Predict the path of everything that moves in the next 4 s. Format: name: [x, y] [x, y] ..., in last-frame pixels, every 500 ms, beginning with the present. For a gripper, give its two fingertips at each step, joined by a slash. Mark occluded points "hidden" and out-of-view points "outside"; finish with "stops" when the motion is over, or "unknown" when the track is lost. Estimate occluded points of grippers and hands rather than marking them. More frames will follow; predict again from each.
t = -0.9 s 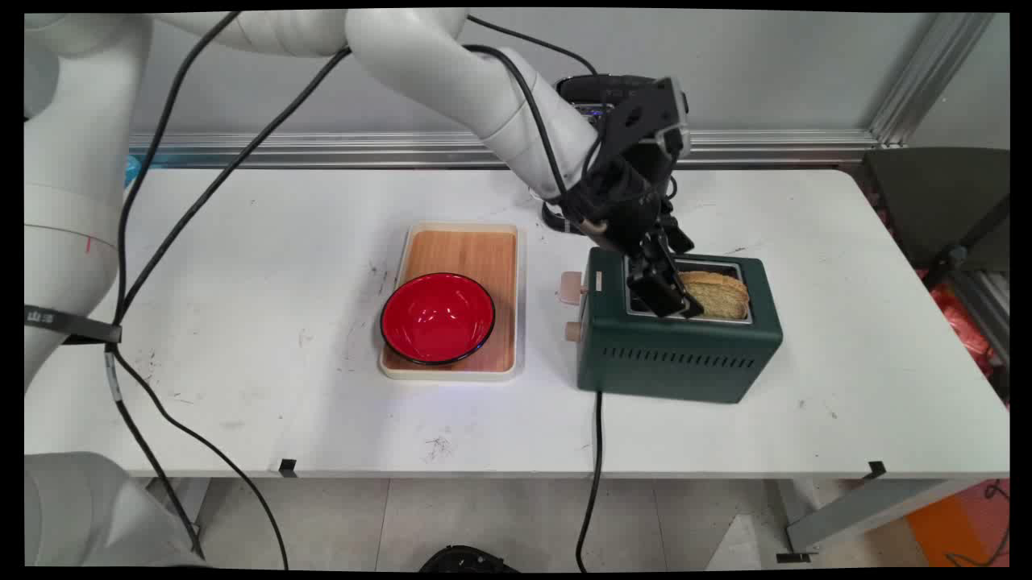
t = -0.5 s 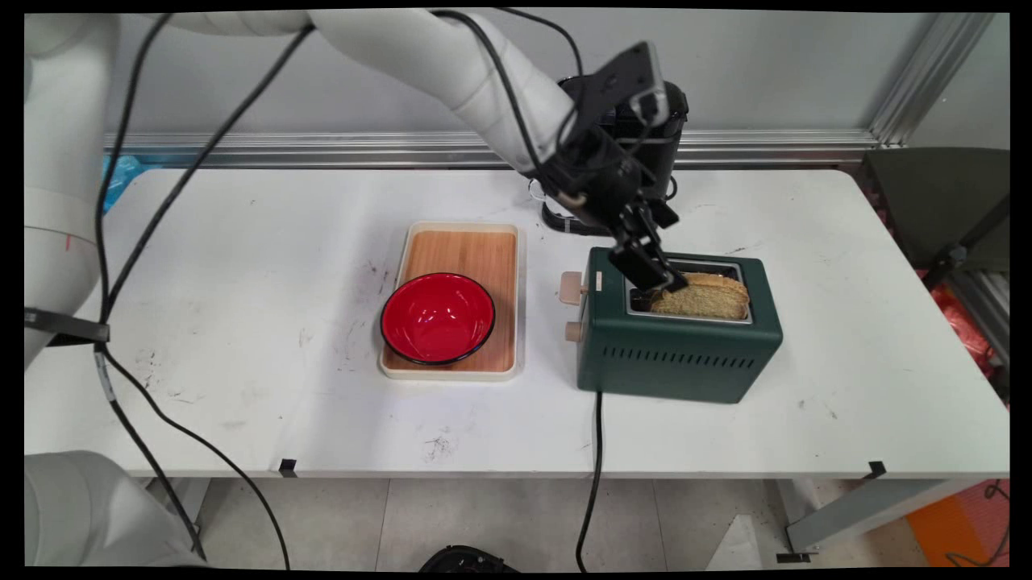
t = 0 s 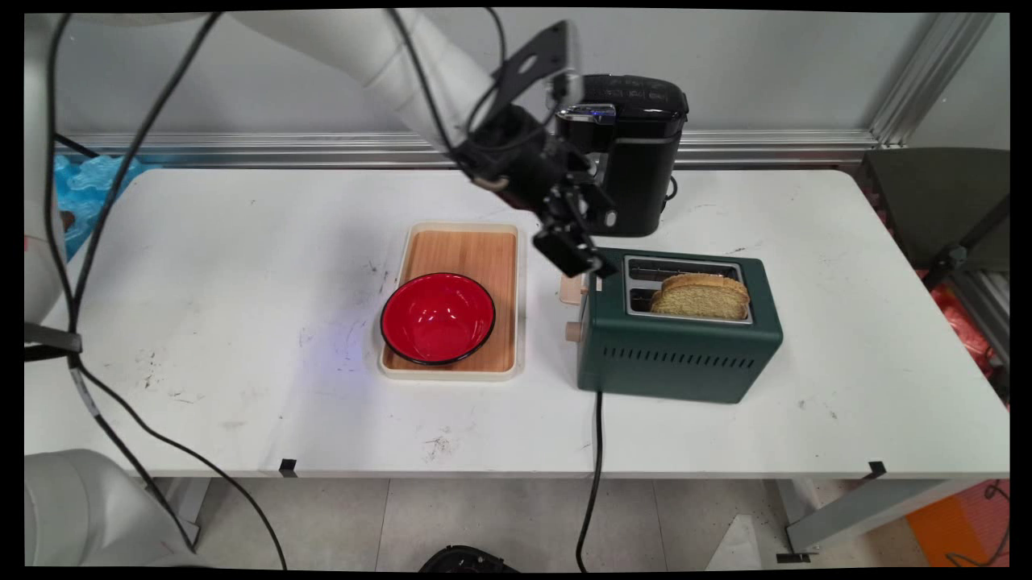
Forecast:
robot gripper: [609, 271]/[614, 209] [580, 261]/[586, 219] [551, 251]/[557, 229] [530, 246]/[537, 240] [546, 261]/[552, 255] [561, 276]/[568, 269] [569, 286]/[575, 279] [574, 296]/[580, 288] [577, 301]/[584, 293]

